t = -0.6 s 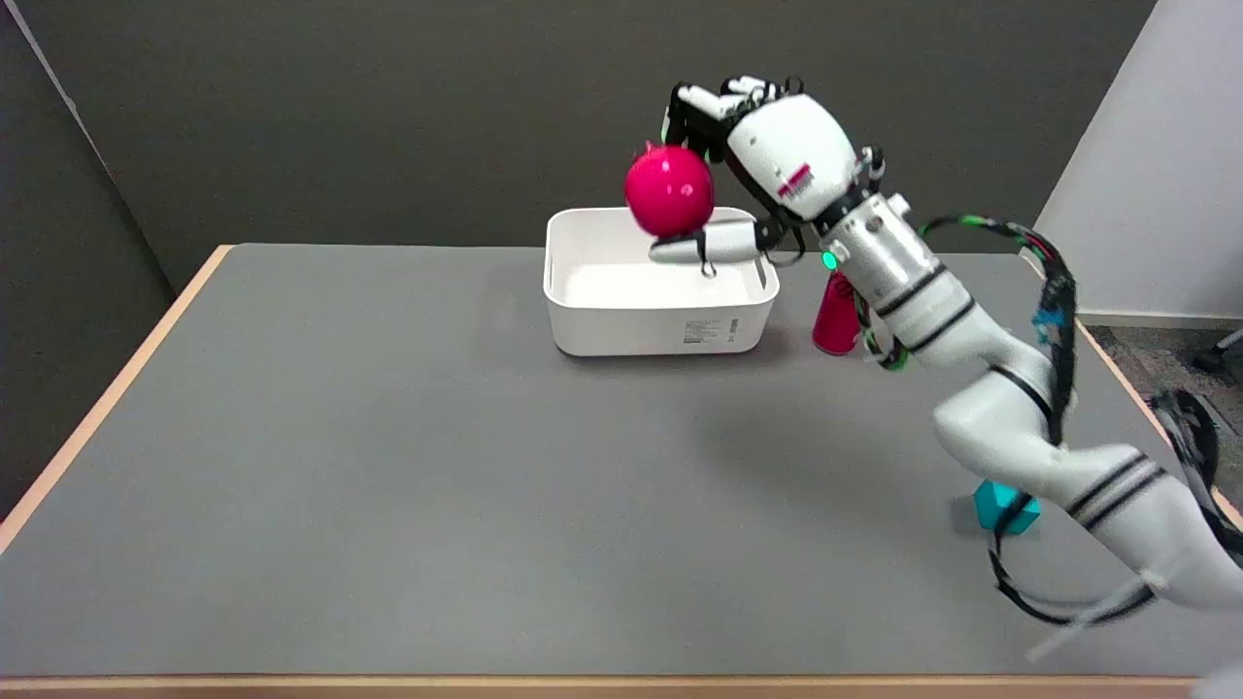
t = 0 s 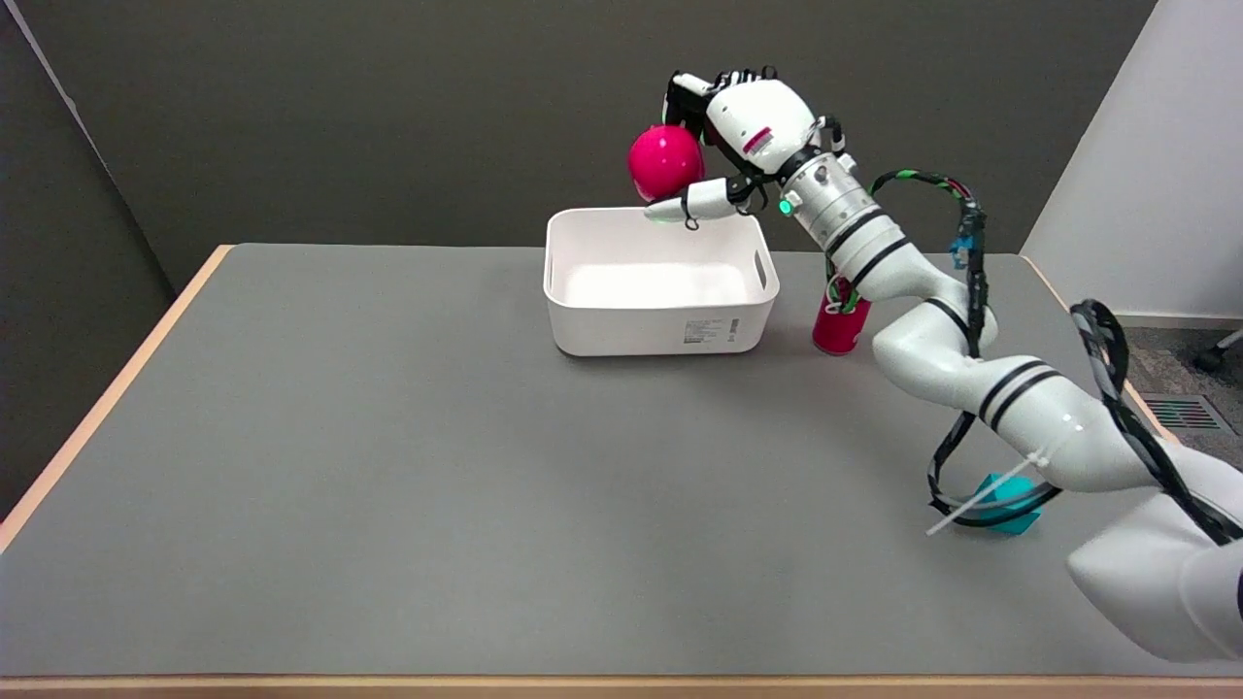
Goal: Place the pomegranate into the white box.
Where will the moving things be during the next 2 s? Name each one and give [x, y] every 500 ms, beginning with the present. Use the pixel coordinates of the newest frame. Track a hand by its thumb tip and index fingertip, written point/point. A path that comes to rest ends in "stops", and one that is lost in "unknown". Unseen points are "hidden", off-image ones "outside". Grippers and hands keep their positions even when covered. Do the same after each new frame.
red pomegranate: [666, 163] [669, 205] [663, 232] [654, 256] [649, 270]
white five-fingered robot hand: [649, 212]/[670, 128] [655, 247]/[673, 175] [649, 245]/[667, 164] [639, 233]/[658, 138] [633, 225]/[653, 122]

